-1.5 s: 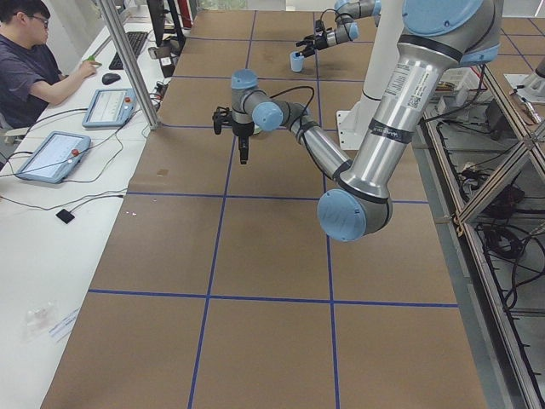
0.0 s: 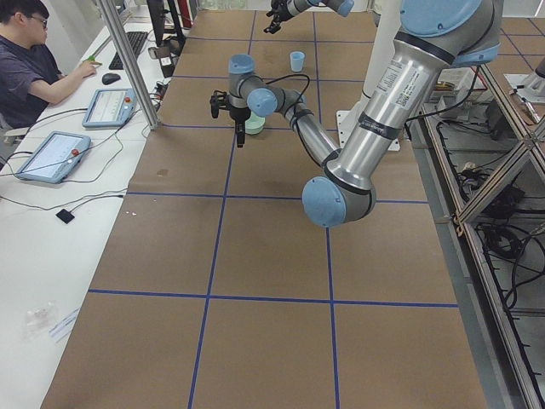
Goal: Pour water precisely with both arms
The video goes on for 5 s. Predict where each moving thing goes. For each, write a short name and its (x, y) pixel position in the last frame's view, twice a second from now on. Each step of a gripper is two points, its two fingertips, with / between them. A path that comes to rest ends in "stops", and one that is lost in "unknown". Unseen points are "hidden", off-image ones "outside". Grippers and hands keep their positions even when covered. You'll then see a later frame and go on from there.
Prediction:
light green bowl: (252, 124) (252, 124) (252, 124) (252, 124) (252, 124) (245, 122) (237, 119) (231, 123) (239, 162) (246, 195) (251, 212)
robot's left gripper: (240, 147)/(239, 131) (245, 123)/(243, 107) (250, 126)/(248, 111) (256, 133)/(253, 118) (256, 136)/(254, 123) (255, 134)/(255, 130) (250, 127)/(250, 127) (233, 131)/(233, 131) (235, 173)/(235, 172) (250, 210)/(250, 209) (258, 235)/(258, 234)
robot's right gripper: (265, 32)/(268, 17) (257, 26)/(257, 11) (254, 22)/(252, 10) (253, 18)/(252, 8) (253, 15)/(252, 7) (253, 14)/(252, 6) (254, 12)/(252, 5) (259, 9)/(257, 2) (267, 8)/(265, 2) stops

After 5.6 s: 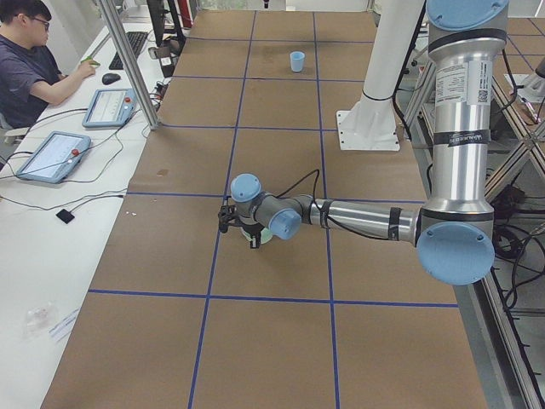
light green bowl: (257, 232) (263, 236) (270, 239) (273, 243) (275, 247) stops
robot's left gripper: (258, 242)/(258, 242) (264, 244)/(264, 243) (274, 252)/(275, 252) (274, 255)/(274, 253) (275, 261)/(276, 253) (257, 252)/(259, 229) (219, 241)/(225, 217) (205, 277)/(214, 249) (219, 299)/(227, 269) (225, 298)/(232, 268) (228, 298)/(234, 267)

